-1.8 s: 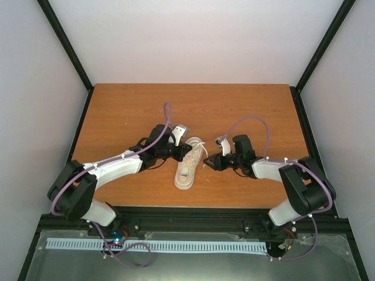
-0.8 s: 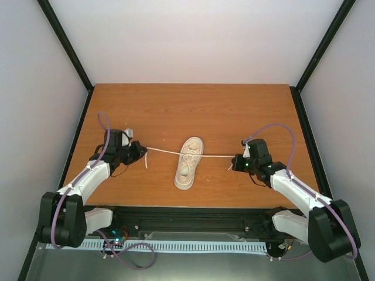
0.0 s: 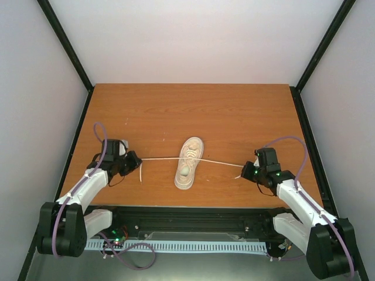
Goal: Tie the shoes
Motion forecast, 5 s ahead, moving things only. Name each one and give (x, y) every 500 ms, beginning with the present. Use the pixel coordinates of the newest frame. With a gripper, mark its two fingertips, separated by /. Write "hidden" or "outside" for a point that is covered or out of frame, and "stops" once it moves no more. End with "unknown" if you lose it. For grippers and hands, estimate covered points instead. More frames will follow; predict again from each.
beige sneaker: (189, 163) (189, 163) (189, 163) (189, 163) (190, 163) (192, 162) (192, 162) (195, 166) stops
robot's left gripper: (140, 161)/(140, 161) (131, 157)/(140, 152) (162, 158)/(171, 159) (169, 160)/(178, 162) (173, 157)/(180, 161) (178, 156)/(182, 158) (180, 160)/(180, 160) (189, 176)/(189, 176) (188, 164)/(188, 164) (191, 160)/(191, 160) (191, 160)/(191, 160)
robot's right gripper: (244, 170)/(244, 170) (243, 168)/(243, 168) (240, 162)/(240, 162) (238, 161)/(238, 161) (238, 160)/(238, 160) (238, 159)/(238, 159) (237, 159)/(237, 159) (231, 158)/(231, 158) (229, 151)/(229, 151) (193, 128)/(194, 128) (198, 145)/(208, 143)

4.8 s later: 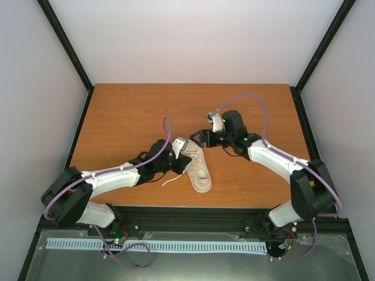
robot's left gripper: (191, 160)/(191, 160) (191, 160)/(192, 160) (191, 160)/(192, 160) (183, 157)/(191, 160) (169, 159)/(176, 159) (170, 162)/(177, 163) (175, 160)/(175, 160) (176, 149)/(176, 149) (188, 166)/(188, 166) (206, 173)/(208, 174) (186, 156)/(194, 158)
robot's right gripper: (191, 137)/(202, 136) (192, 153)/(198, 150) (191, 156)/(195, 154) (193, 156)/(193, 156) (194, 157)/(194, 157) (193, 157)/(193, 157) (194, 157)/(194, 157) (196, 154)/(196, 154) (195, 150)/(195, 150) stops

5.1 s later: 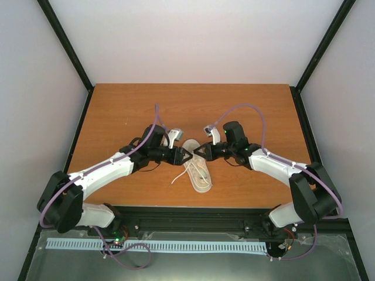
robot's left gripper: (185, 154)/(193, 157) (193, 156)/(197, 159) (189, 155)/(194, 159) (193, 153)/(196, 156) (196, 154)/(196, 154) (193, 157)/(193, 157) (193, 157)/(193, 157) (193, 157)/(194, 157) (195, 163)/(195, 164) (192, 176)/(194, 177) (176, 166)/(184, 169)
robot's right gripper: (194, 151)/(194, 151) (194, 153)/(194, 153) (194, 153)/(194, 153) (194, 153)/(194, 153) (194, 154)/(194, 154) (199, 162)/(205, 158) (200, 177)/(204, 174) (204, 172)/(204, 172) (205, 161)/(205, 161) (199, 161)/(199, 161) (200, 162)/(200, 162)

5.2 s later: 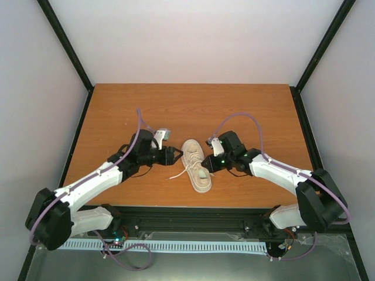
robot's left gripper: (174, 152)/(183, 153) (182, 164)/(190, 165) (192, 169)/(193, 169) (207, 173)/(207, 173) (193, 172)/(202, 177) (184, 163)/(192, 163) (189, 162)/(194, 161) (193, 162)/(194, 162) (193, 160)/(193, 160) (192, 159)/(192, 158) (190, 158)/(190, 158)
robot's right gripper: (202, 164)/(202, 164) (203, 164)/(203, 164) (205, 163)/(205, 163) (213, 165)/(213, 165) (206, 162)/(206, 162) (206, 162)/(206, 162) (207, 162)/(207, 162) (207, 163)/(207, 163) (198, 159)/(198, 159) (194, 163)/(194, 163) (194, 165)/(194, 165)

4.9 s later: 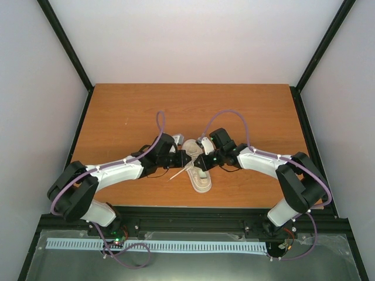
robot's left gripper: (190, 158)/(190, 158) (192, 159)/(192, 159) (191, 163)/(194, 163) (182, 155)/(189, 155) (184, 160)/(190, 160) (186, 162)/(191, 161) (187, 161)/(192, 160) (189, 162)/(194, 161) (192, 162)/(195, 161) (195, 160)/(195, 160) (193, 157)/(193, 157)
robot's right gripper: (194, 164)/(194, 164) (195, 164)/(195, 164) (195, 164)/(195, 164) (195, 164)/(195, 164) (195, 164)/(195, 164) (195, 164)/(195, 164) (195, 164)/(195, 164) (195, 164)/(195, 164) (196, 164)/(196, 164) (196, 164)/(196, 164) (197, 158)/(206, 155)

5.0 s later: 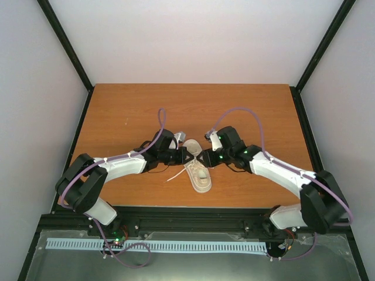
robot's left gripper: (193, 157)/(193, 157) (193, 157)/(193, 157) (193, 158)/(193, 158) (192, 157)/(193, 157) (191, 158)/(191, 158) (186, 160)/(186, 160) (179, 163)/(179, 163) (175, 164)/(176, 164) (175, 164)/(176, 164) (168, 163)/(182, 160) (164, 151)/(181, 148)
robot's right gripper: (197, 158)/(206, 155) (187, 171)/(197, 163) (189, 166)/(195, 160) (193, 159)/(193, 159) (202, 152)/(202, 152) (207, 152)/(207, 152) (212, 153)/(212, 153) (215, 156)/(215, 156) (215, 155)/(215, 155) (205, 148)/(216, 147) (209, 145)/(225, 144)

